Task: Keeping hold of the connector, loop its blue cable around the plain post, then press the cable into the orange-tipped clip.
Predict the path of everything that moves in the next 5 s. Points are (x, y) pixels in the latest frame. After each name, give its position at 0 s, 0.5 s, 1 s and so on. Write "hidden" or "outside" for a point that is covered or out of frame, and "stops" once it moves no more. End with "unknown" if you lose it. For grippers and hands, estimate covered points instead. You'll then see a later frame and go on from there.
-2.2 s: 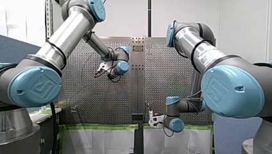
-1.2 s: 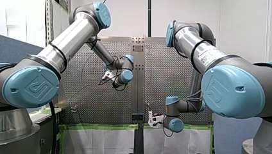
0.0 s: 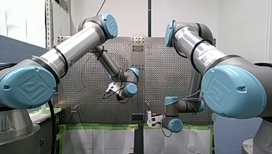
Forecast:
robot's left gripper: (120, 96) (120, 99) (122, 107) (125, 111) (124, 113) (128, 115) (133, 121) (135, 120) (132, 119) (130, 119) (127, 118)

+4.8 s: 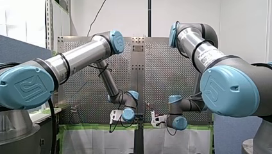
blue cable with connector: (118, 100) (119, 99) (120, 99) (121, 98) (121, 98) (122, 98) (123, 97) (123, 97) stops
robot's left gripper: (128, 118) (127, 117) (131, 115) (133, 115) (136, 112) (137, 110) (139, 110) (136, 111) (138, 109) (141, 109) (142, 108)
robot's right gripper: (159, 119) (161, 118) (164, 117) (165, 116) (167, 115) (168, 113) (170, 112) (171, 113) (172, 110) (173, 109) (173, 108)

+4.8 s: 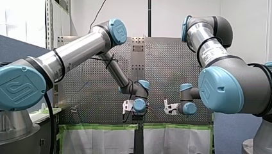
robot's left gripper: (142, 108) (141, 108) (141, 108) (141, 109) (140, 108) (138, 105) (137, 104) (137, 103) (138, 104) (137, 107) (141, 103)
robot's right gripper: (173, 108) (172, 108) (172, 107) (172, 107) (173, 105) (171, 102) (171, 103) (171, 103) stops

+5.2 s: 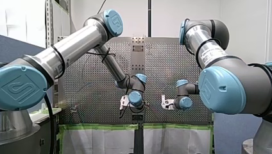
robot's left gripper: (141, 106) (141, 107) (140, 107) (140, 107) (139, 107) (137, 106) (136, 106) (136, 106) (136, 106) (133, 106) (135, 99)
robot's right gripper: (169, 105) (171, 108) (170, 111) (169, 114) (169, 111) (170, 113) (170, 111) (168, 107) (167, 108) (168, 107) (168, 106)

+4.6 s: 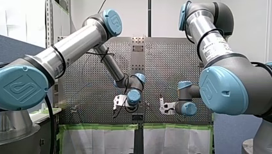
robot's left gripper: (132, 106) (136, 97) (140, 80) (137, 81) (136, 77) (132, 83) (131, 85) (132, 91) (134, 91) (133, 98) (132, 98)

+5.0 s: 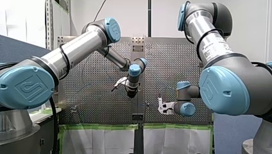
robot's left gripper: (132, 98) (132, 98) (136, 100) (136, 111) (131, 121) (131, 123) (131, 123) (130, 124) (131, 117) (129, 117) (132, 115)

